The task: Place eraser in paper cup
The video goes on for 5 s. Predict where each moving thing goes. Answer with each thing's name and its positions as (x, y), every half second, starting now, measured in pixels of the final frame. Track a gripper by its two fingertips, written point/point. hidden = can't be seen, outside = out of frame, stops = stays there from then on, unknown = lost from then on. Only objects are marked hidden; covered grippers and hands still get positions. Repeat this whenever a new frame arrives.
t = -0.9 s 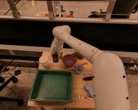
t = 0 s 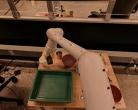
black eraser: (49, 59) (44, 61) (43, 60) stops
robot's right gripper: (48, 59)/(46, 59) (42, 61)/(39, 62) (41, 60)/(38, 61) (42, 59)/(39, 59) (42, 59)/(39, 60) (41, 59)/(38, 60) (42, 59)/(39, 60) stops

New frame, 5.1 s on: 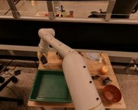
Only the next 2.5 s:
robot's right gripper: (42, 59)/(39, 60) (45, 59)/(37, 61) (46, 58)/(35, 61) stops

